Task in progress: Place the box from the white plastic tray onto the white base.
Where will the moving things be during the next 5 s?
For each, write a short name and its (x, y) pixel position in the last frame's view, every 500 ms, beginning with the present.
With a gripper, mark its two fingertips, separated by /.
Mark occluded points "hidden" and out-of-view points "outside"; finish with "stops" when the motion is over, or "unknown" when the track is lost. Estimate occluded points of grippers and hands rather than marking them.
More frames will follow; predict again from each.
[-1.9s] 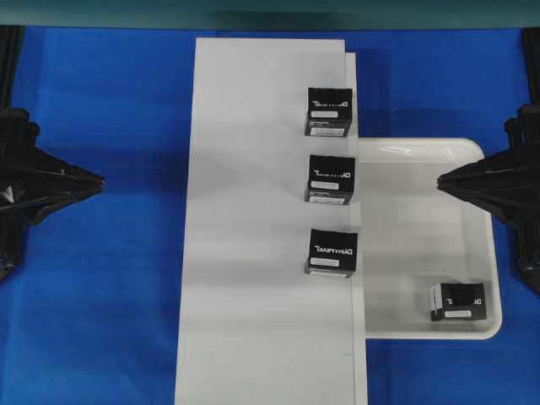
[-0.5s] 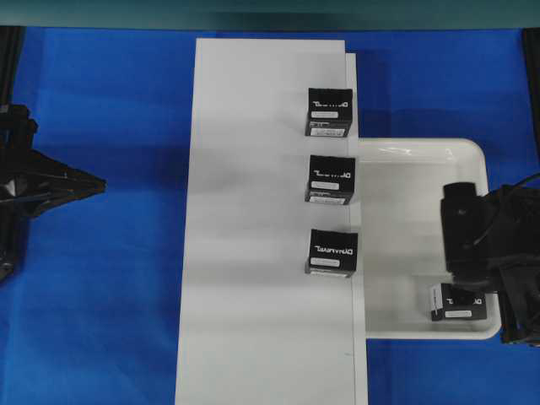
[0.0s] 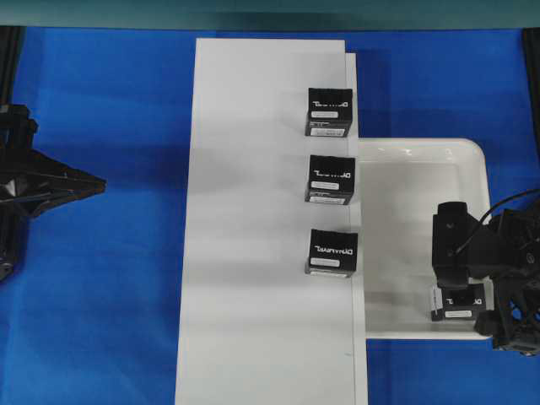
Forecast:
black Dynamixel box: (458, 302) (458, 302) (458, 302) (458, 302) (458, 300) (461, 300) (458, 302) (450, 304) (417, 312) (373, 322) (342, 327)
robot's left gripper: (97, 188)/(97, 188) (98, 188)/(98, 188) (98, 188)/(98, 188) (98, 189)/(98, 189) (100, 190)/(100, 190) (102, 191)/(102, 191) (102, 191)/(102, 192) (101, 193)/(101, 193) (102, 206)/(102, 206) (94, 209)/(94, 209) (88, 214)/(88, 214)
robot's right gripper: (480, 336)/(476, 275) (476, 322)/(474, 262) (471, 326)/(468, 265) (465, 333)/(461, 273) (462, 332)/(459, 275) (462, 324)/(460, 289) (473, 324)/(472, 282) (484, 326)/(480, 276) (420, 353)/(420, 301) (370, 352)/(371, 301) (339, 357)/(341, 309)

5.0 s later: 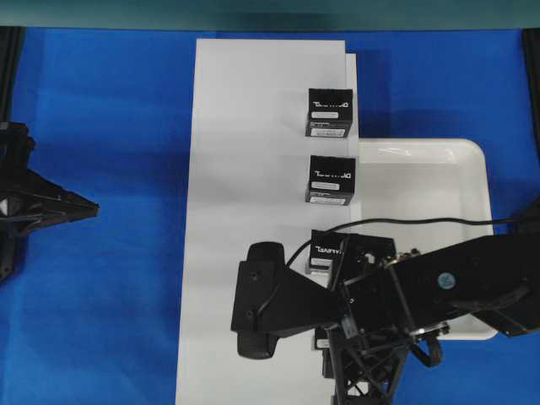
robot's left gripper: (88, 214)/(88, 214) (86, 215)/(86, 215) (86, 215)/(86, 215) (87, 216)/(87, 216) (86, 216)/(86, 216) (86, 216)/(86, 216) (87, 218)/(87, 218) (83, 217)/(83, 217) (79, 217)/(79, 217) (68, 211)/(68, 211) (58, 206)/(58, 206)
robot's right gripper: (338, 357)/(340, 309) (332, 357)/(335, 313) (324, 358)/(326, 315) (327, 357)/(329, 315) (328, 356)/(330, 315) (329, 356)/(332, 312) (317, 364)/(317, 295) (294, 373)/(295, 295) (321, 301)/(324, 209) (400, 217)/(405, 131) (482, 203)/(484, 118)

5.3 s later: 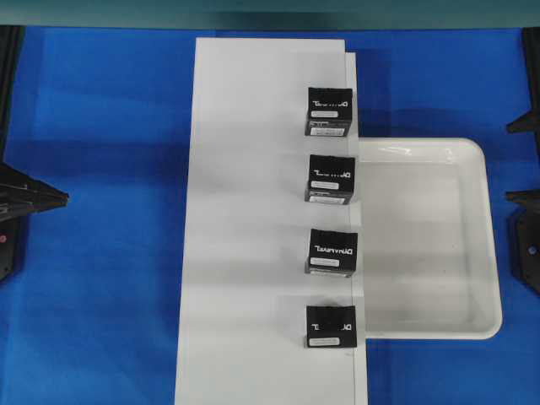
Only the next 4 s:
robot's left gripper: (51, 202)/(51, 202) (49, 202)/(49, 202) (51, 202)/(51, 202) (49, 200)/(49, 200) (37, 170)/(37, 170) (74, 200)/(74, 200) (88, 238)/(88, 238) (70, 234)/(70, 234) (70, 234)/(70, 234)
robot's right gripper: (515, 202)/(515, 119) outside (538, 211)/(534, 134) outside outside outside stops

